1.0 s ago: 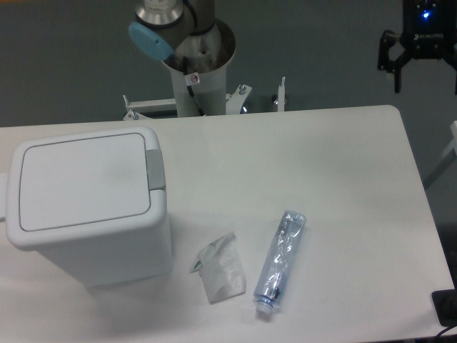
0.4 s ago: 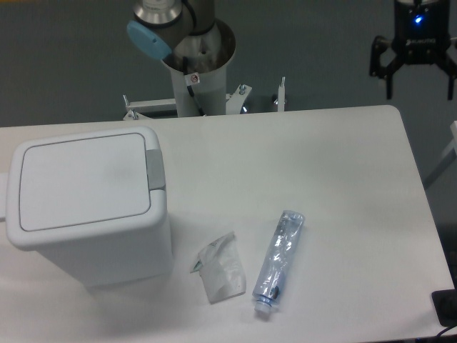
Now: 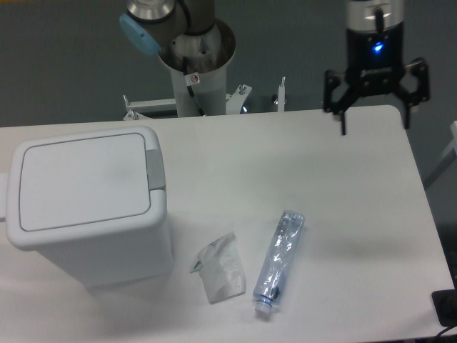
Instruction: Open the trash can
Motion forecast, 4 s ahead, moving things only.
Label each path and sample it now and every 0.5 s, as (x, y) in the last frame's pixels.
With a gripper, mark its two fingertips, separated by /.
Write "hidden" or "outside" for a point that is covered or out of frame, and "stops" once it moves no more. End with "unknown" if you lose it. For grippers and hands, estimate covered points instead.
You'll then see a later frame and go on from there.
white trash can lid: (84, 182) (84, 182) (84, 182) (84, 182) (84, 182) (84, 182) (84, 182) (16, 161) (16, 167)
gripper: (401, 127)/(344, 133) (313, 148)/(263, 162) (220, 167)/(169, 174) (211, 163)/(162, 169) (210, 166)/(163, 173) (208, 170)/(161, 176) (209, 171)/(161, 177) (209, 171)/(162, 177) (305, 148)/(252, 158)

